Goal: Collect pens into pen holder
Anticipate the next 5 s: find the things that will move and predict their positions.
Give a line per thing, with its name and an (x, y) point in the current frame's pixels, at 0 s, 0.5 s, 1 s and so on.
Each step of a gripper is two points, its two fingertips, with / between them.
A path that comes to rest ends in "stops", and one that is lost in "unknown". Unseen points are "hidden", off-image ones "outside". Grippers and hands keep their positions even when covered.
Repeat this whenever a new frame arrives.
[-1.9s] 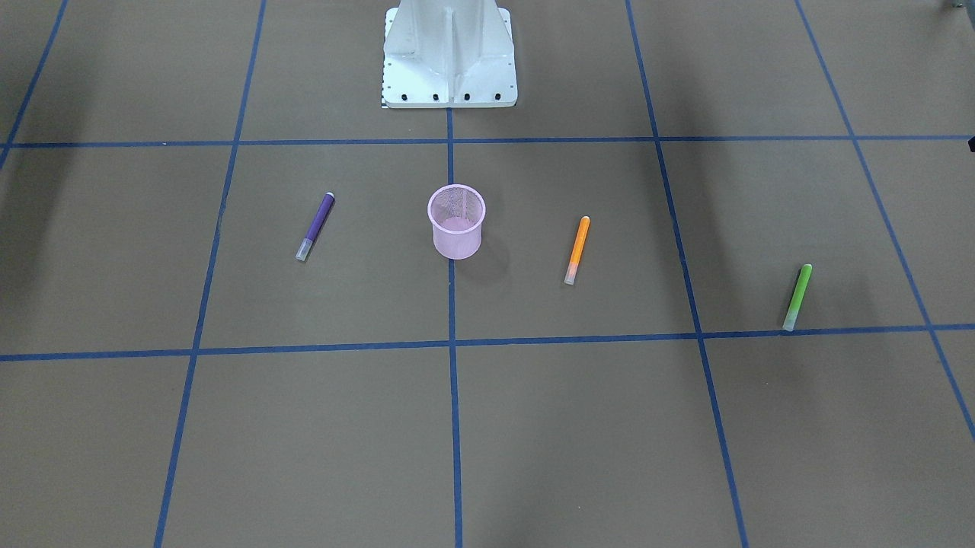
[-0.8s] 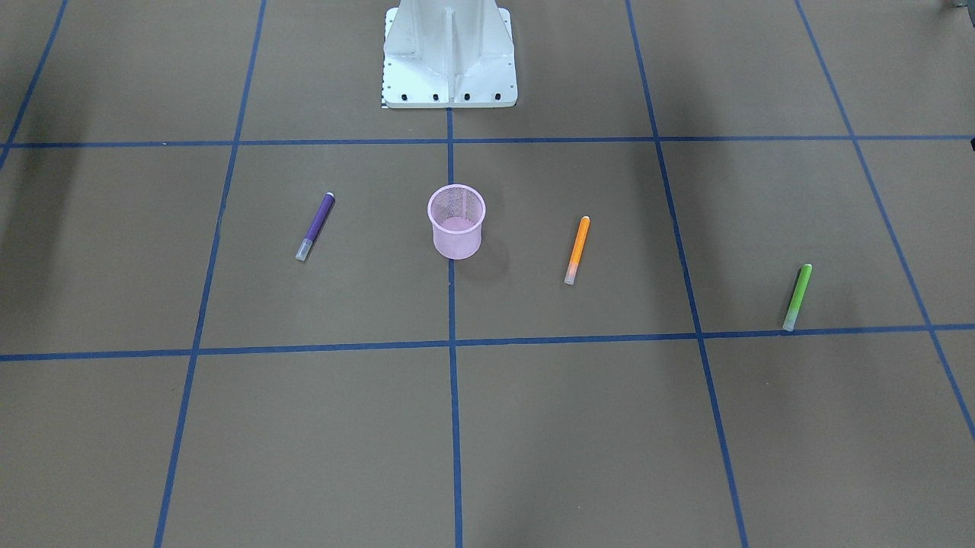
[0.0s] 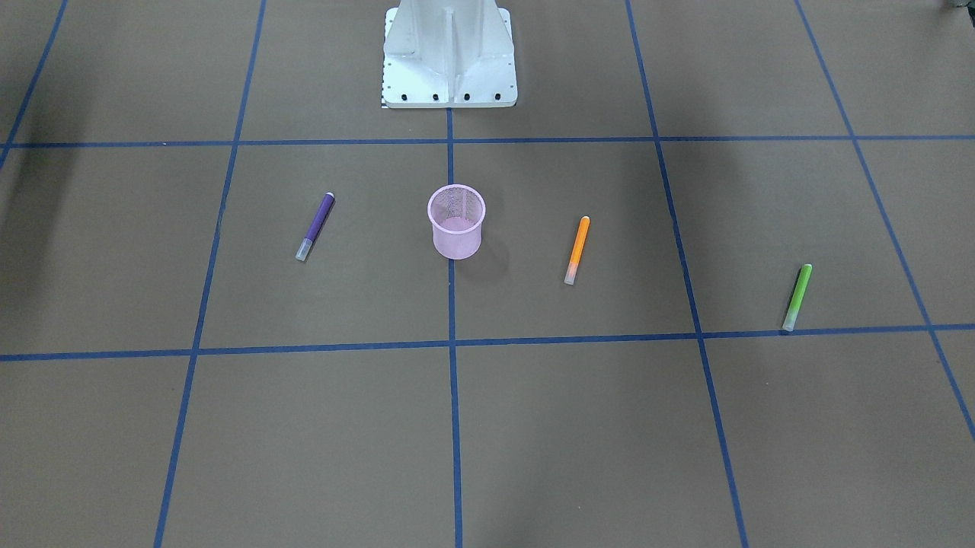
robot's right gripper: outside outside outside outside outside outside outside outside outside (5, 298)/outside (199, 278)/(187, 286)

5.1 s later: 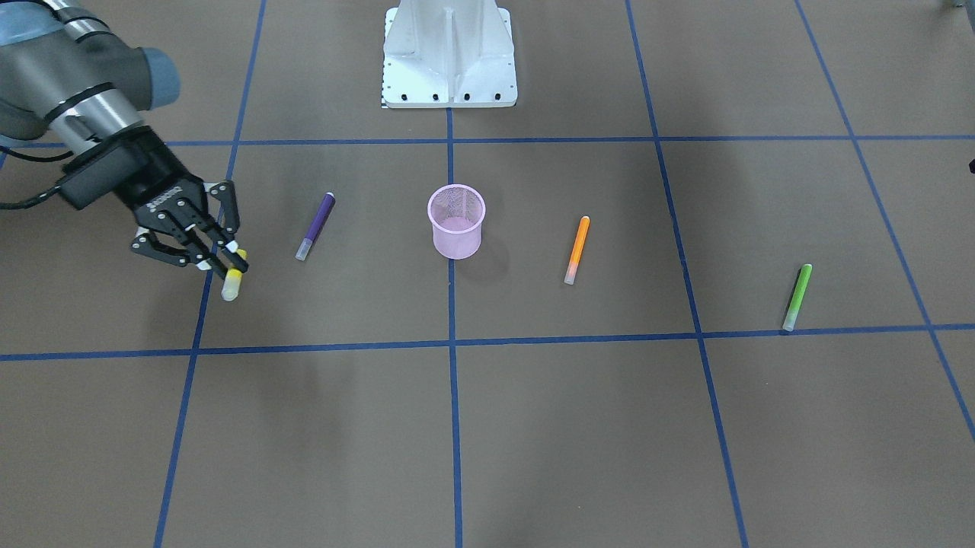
yellow pen: (235, 276) (388, 230) (436, 217) (453, 215) (453, 219) stops
robot's left gripper: outside/(973, 173) outside/(968, 174) outside/(964, 175) outside/(963, 175) outside/(960, 176) (969, 220)/(908, 193) (909, 279)/(856, 251) (849, 311)/(798, 286) (807, 321)/(760, 299) (792, 321)/(764, 306) (776, 317)/(768, 312)
robot's right gripper: (245, 274)/(234, 282) (405, 231)/(395, 238) (453, 215)/(443, 221) (465, 209)/(445, 219) (476, 195)/(422, 220) (412, 253)/(351, 271) (253, 289)/(182, 305) (99, 292)/(21, 315) (73, 288)/outside stops

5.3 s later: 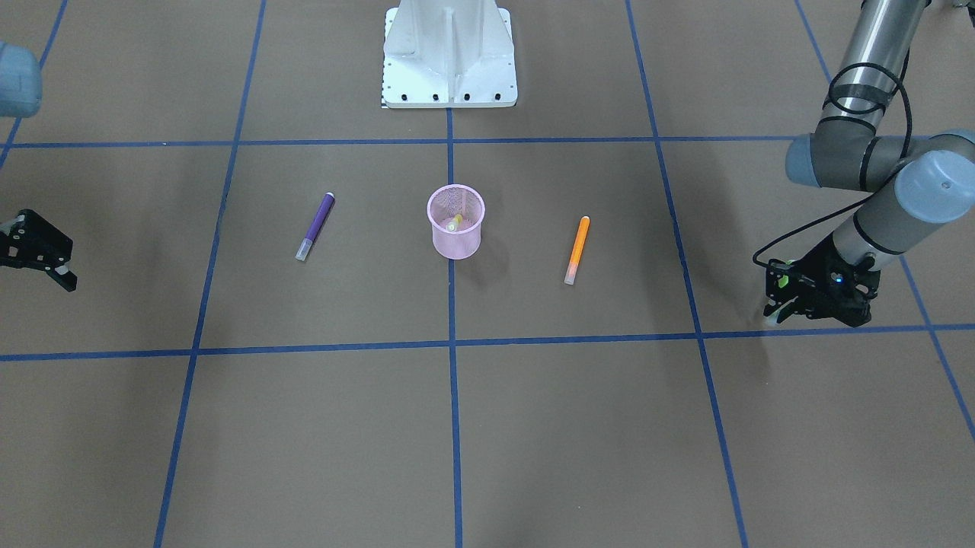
green pen: (788, 300) (729, 289) (646, 262) (556, 236) (465, 210) (451, 205) stops
robot's left gripper: (774, 319)/(765, 314) (718, 316)/(709, 309) (624, 271)/(616, 262) (477, 202)/(470, 192) (443, 193)/(434, 179) (453, 208)/(428, 169) (496, 239)/(460, 201) (580, 208)/(531, 181) (693, 197)/(630, 175) (738, 190)/(672, 168) (738, 188)/(673, 165)
robot's right gripper: (73, 289)/outside (72, 289)/outside (73, 289)/outside (74, 290)/outside (74, 290)/outside (75, 288)/outside (95, 276)/(18, 296) (178, 253)/(108, 268) (263, 235)/(201, 238) (325, 235)/(273, 230) (336, 247)/(296, 241)

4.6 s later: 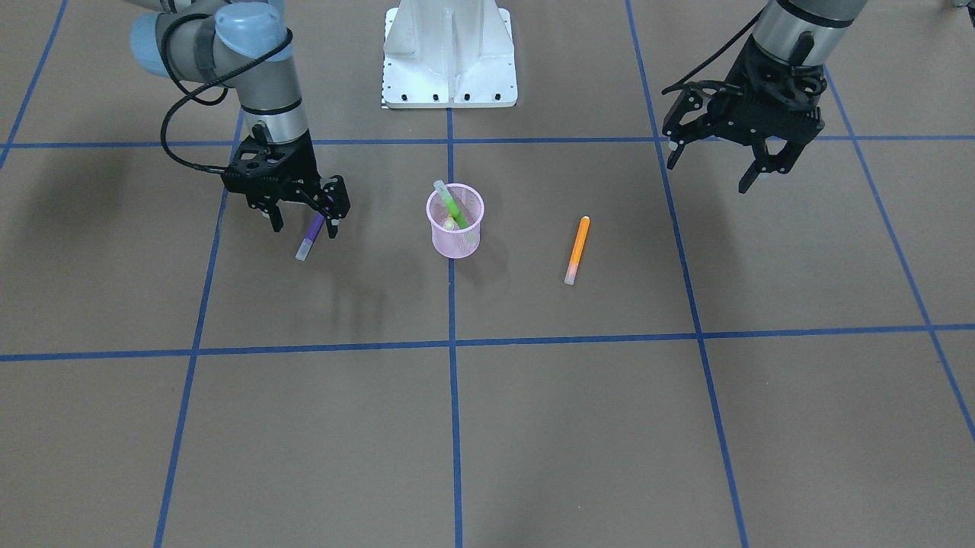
purple pen: (315, 227) (315, 227) (315, 227) (315, 227) (315, 227) (317, 230) (330, 239) (364, 242) (411, 220) (432, 212) (453, 206)
robot's right gripper: (331, 237)/(281, 232) (335, 248)/(294, 241) (317, 252)/(292, 246) (318, 249)/(295, 244) (323, 244)/(301, 239) (319, 242)/(310, 239) (323, 256)/(314, 254) (373, 251)/(362, 252) (419, 224)/(408, 228) (454, 205)/(443, 208) (460, 206)/(449, 209)

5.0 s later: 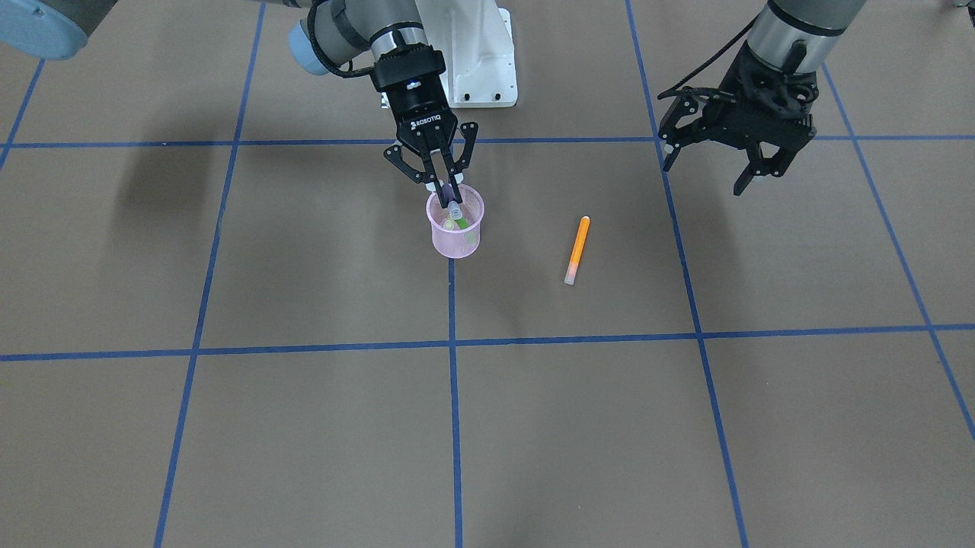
orange pen: (577, 250) (577, 250) (577, 250) (577, 250) (577, 250) (577, 250) (577, 250) (577, 250) (567, 245) (553, 239) (531, 229)
robot's left gripper: (733, 191)/(669, 169) (733, 191)/(668, 169) (731, 195)/(668, 172) (720, 214)/(658, 194) (661, 246)/(606, 230) (622, 262)/(570, 249) (601, 262)/(558, 250) (583, 273)/(553, 265) (573, 279)/(560, 275) (566, 274)/(557, 270) (521, 246)/(511, 240)
robot's right gripper: (460, 206)/(449, 209) (492, 185)/(452, 199) (516, 158)/(457, 185) (469, 224)/(406, 248) (334, 282)/(263, 297) (209, 300)/(133, 317) (191, 302)/(115, 319) stops

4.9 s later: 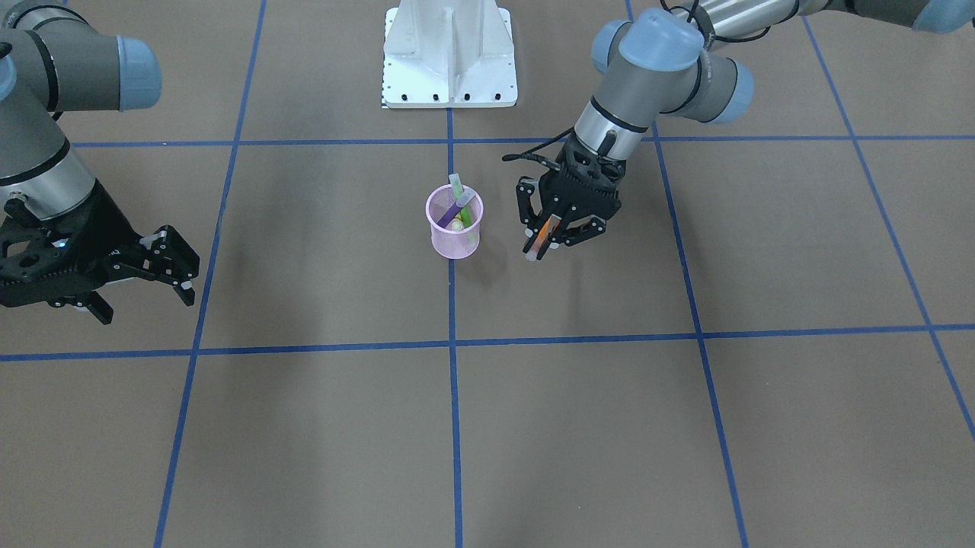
orange pen: (544, 234) (500, 215) (456, 195) (442, 197) (456, 220) stops
robot's left gripper: (537, 256)/(528, 252) (483, 218)/(475, 210) (433, 197)/(426, 188) (424, 201)/(417, 191) (436, 214)/(411, 184) (459, 225)/(416, 177) (571, 242)/(521, 203) (762, 232)/(704, 200) (953, 221)/(886, 191) outside/(952, 166) outside
robot's right gripper: (192, 302)/(116, 320) (192, 302)/(116, 320) (193, 303)/(116, 320) (192, 303)/(116, 321) (192, 303)/(116, 320) (188, 302)/(112, 320) (118, 304)/(38, 322) outside outside outside outside

